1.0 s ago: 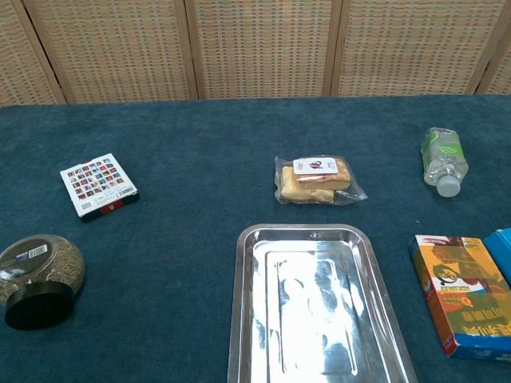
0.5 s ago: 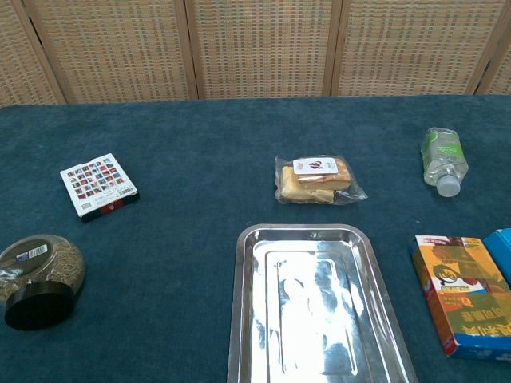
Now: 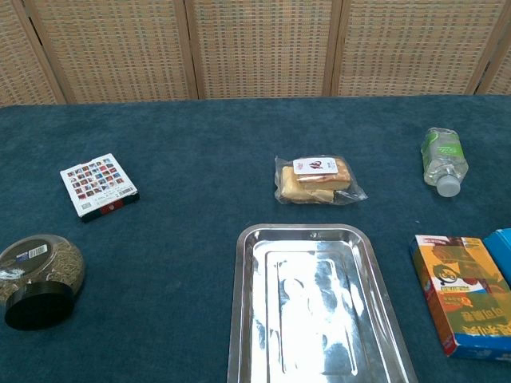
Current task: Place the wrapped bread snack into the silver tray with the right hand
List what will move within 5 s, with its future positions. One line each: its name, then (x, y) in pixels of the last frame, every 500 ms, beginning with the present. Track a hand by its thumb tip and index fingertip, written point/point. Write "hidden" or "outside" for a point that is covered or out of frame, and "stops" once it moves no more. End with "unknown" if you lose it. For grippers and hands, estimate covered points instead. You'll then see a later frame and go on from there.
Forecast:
right robot hand: outside (509, 168)/(489, 99) (500, 177)/(426, 115) (448, 181)/(373, 129) (403, 185)/(332, 142) (378, 183)/(312, 144) (357, 193)/(296, 159) (347, 198)/(289, 166) (342, 199)/(289, 171) (336, 194)/(292, 171) (328, 190)/(283, 165)

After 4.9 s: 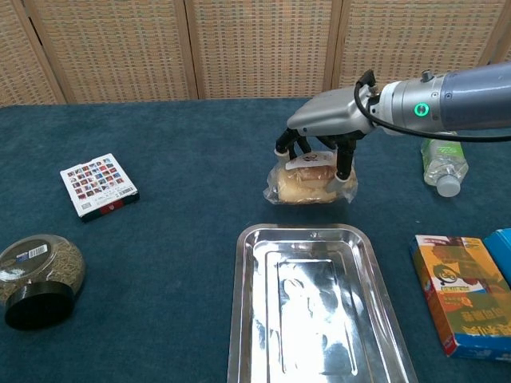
wrapped bread snack: (312, 179) (316, 178) (308, 185) (305, 200) (306, 228) (303, 250) (308, 261) (314, 290) (316, 307) stops
right robot hand: (327, 189)/(283, 165) (332, 192)/(284, 162) (326, 202)/(276, 165) (324, 221)/(273, 179) (326, 253)/(273, 206) (324, 276)/(270, 229) (330, 278)/(266, 229) (343, 271)/(267, 216) (376, 215)/(296, 154) outside outside

